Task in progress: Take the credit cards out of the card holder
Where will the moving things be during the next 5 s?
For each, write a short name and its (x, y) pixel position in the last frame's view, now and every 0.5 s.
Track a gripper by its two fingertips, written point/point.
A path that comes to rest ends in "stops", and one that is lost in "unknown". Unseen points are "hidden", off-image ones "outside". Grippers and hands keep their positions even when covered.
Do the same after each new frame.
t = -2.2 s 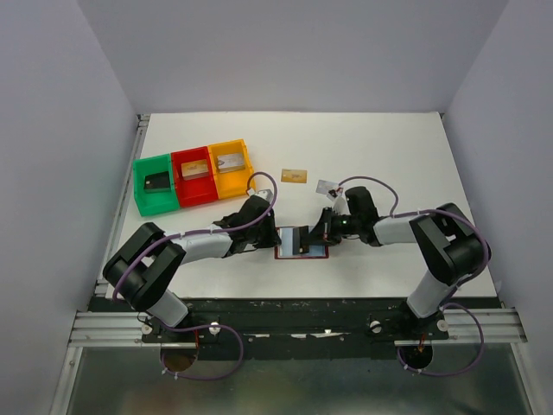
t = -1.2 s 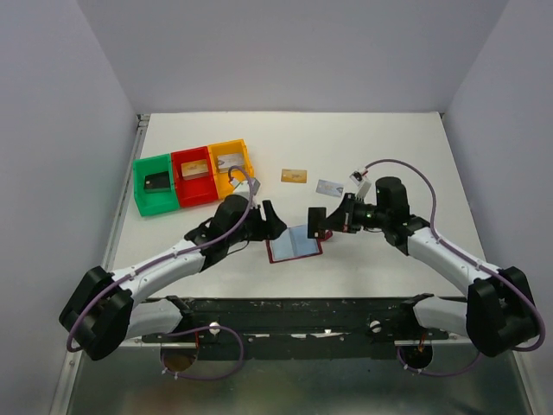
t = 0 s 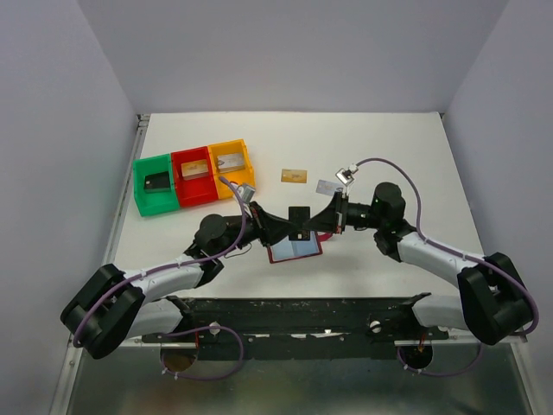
black credit card: (299, 223) (290, 222) (295, 244) (293, 248) (289, 242) (285, 231) (283, 224) (282, 222) (267, 215) (240, 224) (236, 240)
robot's left gripper: (297, 224)/(298, 225) (288, 225)/(288, 225) (292, 245)/(292, 245) (291, 249)/(291, 249) (288, 242)/(290, 249) (265, 227)/(275, 241) (268, 221)/(274, 230) (270, 222)/(271, 224) (270, 222)/(270, 222) (232, 220)/(232, 220) (234, 235)/(234, 235)
robot's right gripper: (303, 226)/(303, 226) (306, 219)/(309, 216) (310, 229)/(313, 223) (304, 240)/(305, 235) (302, 241)/(302, 241) (298, 232)/(298, 232) (294, 222)/(294, 222) (294, 221)/(294, 221) (295, 226)/(298, 223) (303, 235)/(312, 231) (301, 240)/(309, 237)

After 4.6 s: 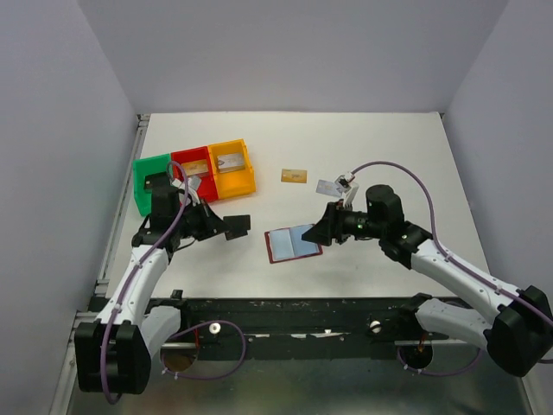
black credit card: (234, 231) (237, 241) (239, 241) stops
robot's left gripper: (231, 226)/(231, 226) (235, 237)/(235, 237) (235, 237)/(235, 237) (235, 234)/(236, 234) (227, 234)/(234, 230) (216, 222)/(228, 217) (255, 231)/(266, 230) (268, 233)/(279, 232) (275, 231)/(286, 231) (291, 232)/(301, 233) (296, 237)/(307, 239)
robot's right gripper: (303, 236)/(311, 233) (301, 240)/(309, 237) (300, 242)/(308, 238) (300, 242)/(308, 239) (300, 243)/(308, 239) (314, 240)/(328, 239) (327, 241)/(342, 242) (330, 236)/(336, 237) (328, 237)/(328, 237) (325, 240)/(325, 240) (320, 238)/(320, 238)

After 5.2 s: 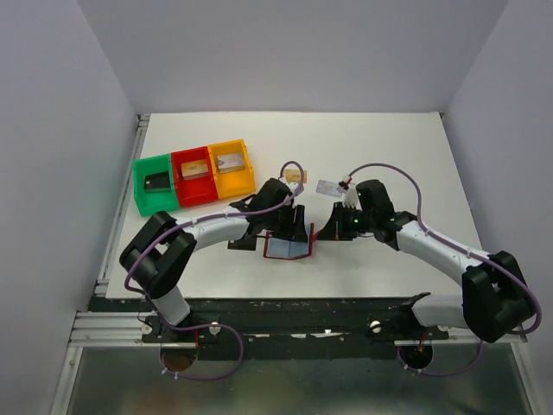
robot's left gripper: (297, 238)/(308, 240) (297, 238)/(309, 241) (296, 237)/(311, 240) (294, 234)/(313, 238) (283, 228)/(305, 232) (283, 221)/(289, 221) (286, 228)/(305, 228) (296, 229)/(312, 231) (292, 230)/(308, 231) (296, 232)/(312, 234) (296, 232)/(312, 234)

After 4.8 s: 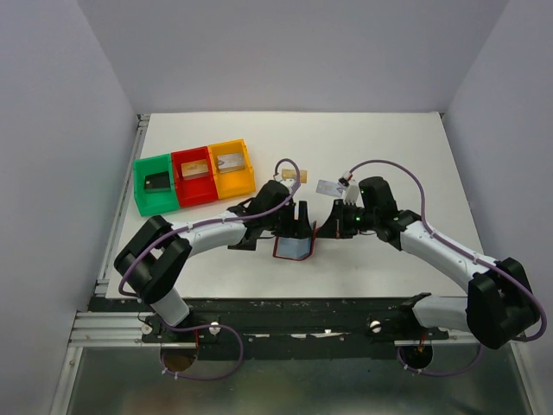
robot's left gripper: (296, 232)/(313, 234) (296, 235)/(307, 236) (291, 234)/(305, 235) (279, 233)/(299, 236) (277, 229)/(298, 232) (277, 227)/(300, 229) (274, 233)/(296, 234) (276, 239)/(297, 240) (286, 239)/(306, 242) (305, 240)/(323, 247) (317, 242)/(334, 253)
robot's right gripper: (317, 235)/(317, 235) (318, 236)/(318, 236) (319, 236)/(319, 236) (319, 236)/(319, 236) (321, 235)/(321, 235) (326, 243)/(326, 243) (328, 249)/(328, 249) (328, 249)/(328, 249) (328, 250)/(328, 250) (328, 250)/(328, 250) (331, 247)/(336, 248)

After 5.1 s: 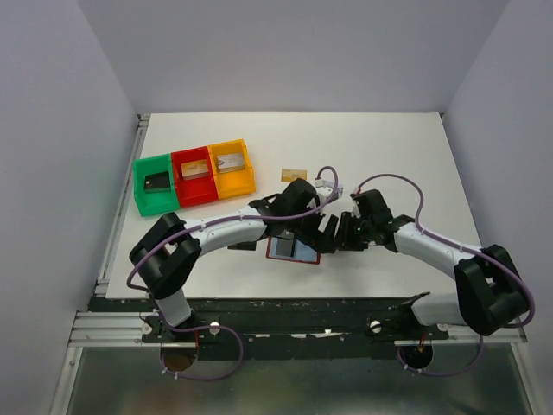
robot's left gripper: (318, 239)/(335, 251) (279, 217)/(296, 219) (272, 231)/(272, 231) (269, 237)/(269, 237) (270, 238)/(270, 238) (272, 239)/(272, 239) (273, 239)/(273, 239) (274, 240)/(274, 240) (276, 242)/(276, 242) (277, 240)/(277, 240) (280, 234)/(280, 234)
robot's right gripper: (332, 246)/(339, 247) (323, 235)/(329, 235) (300, 236)/(305, 237) (295, 237)/(298, 238) (294, 240)/(297, 241) (291, 240)/(294, 241) (291, 241)/(295, 243) (294, 241)/(300, 243) stops

